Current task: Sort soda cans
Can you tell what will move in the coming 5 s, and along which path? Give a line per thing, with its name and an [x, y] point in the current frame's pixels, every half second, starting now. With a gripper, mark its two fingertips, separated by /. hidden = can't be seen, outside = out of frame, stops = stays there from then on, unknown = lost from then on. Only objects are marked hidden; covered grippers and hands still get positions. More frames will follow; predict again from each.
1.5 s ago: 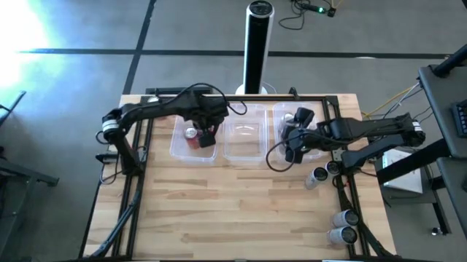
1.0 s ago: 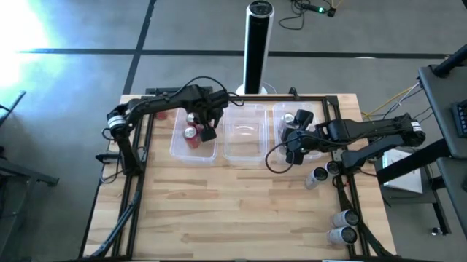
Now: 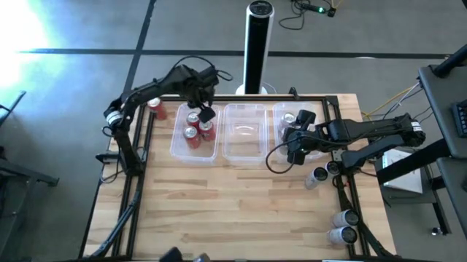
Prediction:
left gripper: [202, 119]/[201, 104] [203, 116]/[200, 101] [204, 113]/[200, 98] [205, 110]/[200, 95] [208, 115]/[204, 99] [209, 116]/[206, 100] [201, 109]/[192, 95] [189, 101]/[174, 91] [179, 97]/[160, 90] [170, 94]/[148, 91] [167, 101]/[145, 96]

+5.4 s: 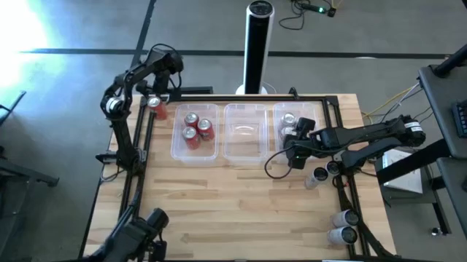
red soda can: [157, 108] [157, 108] [158, 108] [161, 106] [165, 104] [166, 103] [166, 103] [166, 103] [166, 103] [173, 100] [182, 96]
left gripper: [166, 106]/[145, 100] [166, 110]/[147, 103] [166, 111]/[148, 104] [169, 107]/[151, 101] [172, 99]/[153, 95] [173, 95]/[150, 92] [174, 100]/[152, 97] [174, 102]/[155, 100] [173, 103]/[158, 102] [177, 103]/[169, 97] [181, 103]/[183, 91]

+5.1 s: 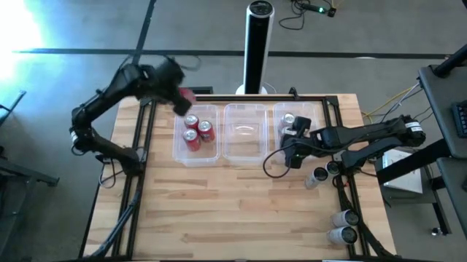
red soda can: [184, 95] [204, 134] [207, 140] [207, 143] stops
left gripper: [182, 103]/[186, 90] [201, 141]/[207, 128] [207, 146]/[209, 133] [207, 150]/[209, 136] [206, 151]/[209, 137] [206, 151]/[209, 136] [205, 152]/[209, 136] [205, 152]/[209, 135] [214, 168]/[208, 149] [223, 195]/[217, 173] [234, 229]/[239, 205]
right gripper: [291, 156]/[297, 140] [290, 155]/[296, 139] [290, 155]/[296, 138] [290, 154]/[296, 138] [290, 154]/[296, 138] [290, 153]/[296, 136] [289, 152]/[295, 134] [288, 151]/[295, 132] [293, 160]/[299, 144] [300, 173]/[303, 157] [309, 189]/[307, 170]

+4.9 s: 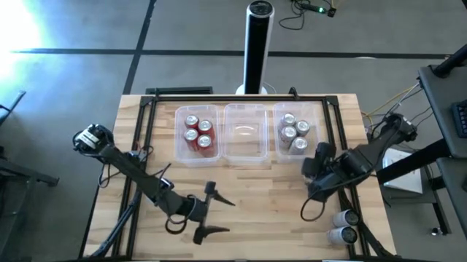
white can with black top: [316, 178] [316, 178] [316, 178] [316, 178] [315, 178] [292, 189] [265, 171] [244, 130] [246, 130] [247, 130] [249, 132]
left gripper: [230, 230]/[236, 205] [250, 227]/[250, 203] [246, 229]/[247, 205] [242, 231]/[243, 207] [233, 229]/[235, 204] [222, 221]/[226, 196] [212, 220]/[217, 195] [201, 226]/[208, 200] [206, 222]/[210, 197] [211, 218]/[212, 194] [215, 215]/[213, 191]
right gripper: [308, 188]/[306, 170] [313, 191]/[312, 170] [313, 188]/[312, 170] [313, 186]/[312, 170] [311, 186]/[311, 171] [292, 196]/[289, 182] [266, 178]/[263, 163] [244, 136]/[244, 122] [243, 136]/[246, 121] [243, 136]/[249, 121] [244, 138]/[252, 123]

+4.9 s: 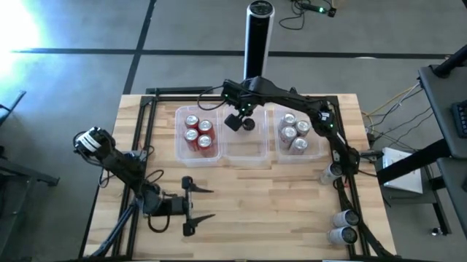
white can with black top: [248, 130] [253, 143] [254, 146] hidden hidden hidden [251, 209] [255, 216] [259, 223] [256, 220] [257, 207]
clear plastic bin: [245, 132] [246, 134] [247, 134] [248, 134] [250, 135] [249, 157] [247, 185] [249, 206] [251, 218] [253, 214] [257, 203]
left gripper: [215, 215]/[214, 191] [213, 215]/[211, 191] [212, 208]/[208, 186] [210, 206]/[205, 184] [208, 207]/[203, 185] [206, 213]/[203, 190] [204, 220]/[204, 196] [205, 219]/[207, 195] [215, 219]/[220, 198] [232, 226]/[238, 213] [242, 221]/[243, 216]
right gripper: [243, 135]/[251, 121] [246, 148]/[255, 134] [248, 152]/[254, 138] [248, 157]/[252, 146] [248, 163]/[250, 155] [251, 177]/[252, 169] [255, 193]/[255, 186] [260, 206]/[259, 199] [264, 213]/[262, 206] [262, 214]/[260, 205] [266, 212]/[265, 197]

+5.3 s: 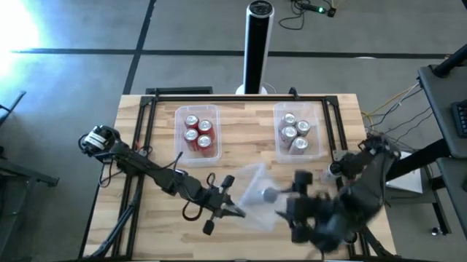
white can with black top: [264, 196] [272, 190] [274, 195] [273, 194] [274, 195] [270, 201] [269, 203] [255, 204] [262, 200] [270, 196] [265, 195]
clear plastic bin: [257, 198] [265, 189] [268, 195] [271, 195] [271, 196] [263, 200] [260, 202] [258, 208] [263, 205] [266, 199] [259, 196]
left gripper: [244, 216]/[245, 213] [248, 211]/[249, 209] [255, 216]/[256, 214] [260, 216]/[261, 213] [257, 222]/[259, 213] [244, 227]/[247, 216] [233, 210]/[233, 198] [248, 219]/[248, 205] [248, 221]/[248, 207] [240, 217]/[241, 203] [242, 203]/[244, 190]
right gripper: [275, 212]/[277, 191] [294, 219]/[298, 201] [290, 221]/[295, 202] [295, 225]/[298, 208] [294, 225]/[297, 208] [295, 228]/[297, 210] [291, 229]/[295, 209] [280, 224]/[284, 205] [282, 223]/[285, 205] [286, 221]/[290, 203] [281, 215]/[286, 198]

